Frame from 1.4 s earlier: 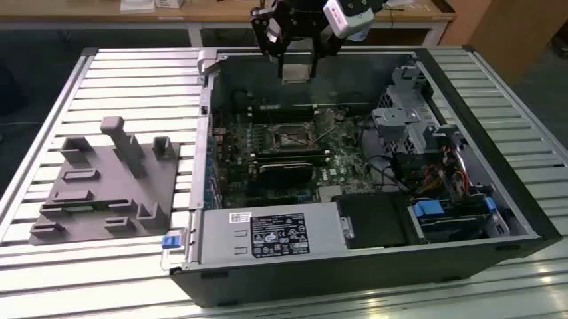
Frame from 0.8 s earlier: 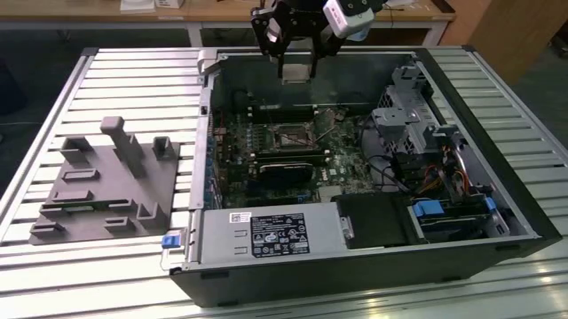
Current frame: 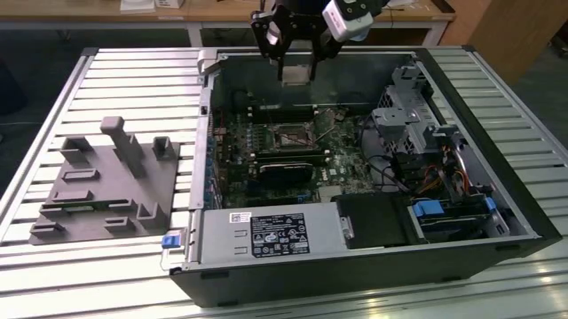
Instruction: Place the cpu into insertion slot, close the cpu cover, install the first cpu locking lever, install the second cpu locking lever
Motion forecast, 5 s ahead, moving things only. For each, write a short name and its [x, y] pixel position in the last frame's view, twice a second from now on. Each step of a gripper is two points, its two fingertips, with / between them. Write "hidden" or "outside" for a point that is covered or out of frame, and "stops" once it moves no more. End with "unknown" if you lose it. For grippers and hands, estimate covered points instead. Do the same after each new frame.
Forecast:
silver cpu chip: [296, 75] [295, 78] [295, 81] [295, 84] [295, 87] [294, 91] [294, 94] [293, 98] [293, 101] [293, 104] [294, 108]
gripper: [308, 87]/[282, 87] [307, 90]/[282, 90] [307, 92]/[282, 92] [307, 95]/[282, 95] [306, 97]/[281, 98] [306, 100]/[281, 101] [305, 103]/[281, 104] [305, 107]/[281, 107] [304, 109]/[281, 110] [304, 112]/[281, 113] [305, 115]/[282, 115]

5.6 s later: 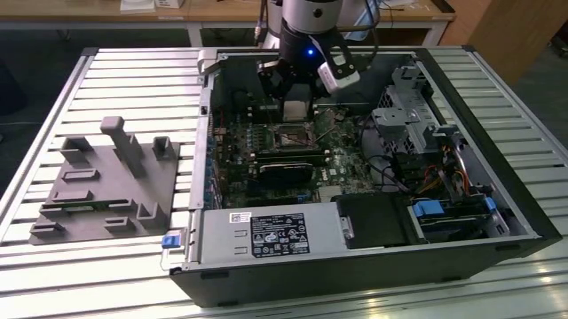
gripper: [306, 118]/[283, 118] [306, 120]/[284, 120] [306, 122]/[284, 122] [306, 123]/[284, 124] [306, 125]/[284, 126] [306, 127]/[284, 127] stops

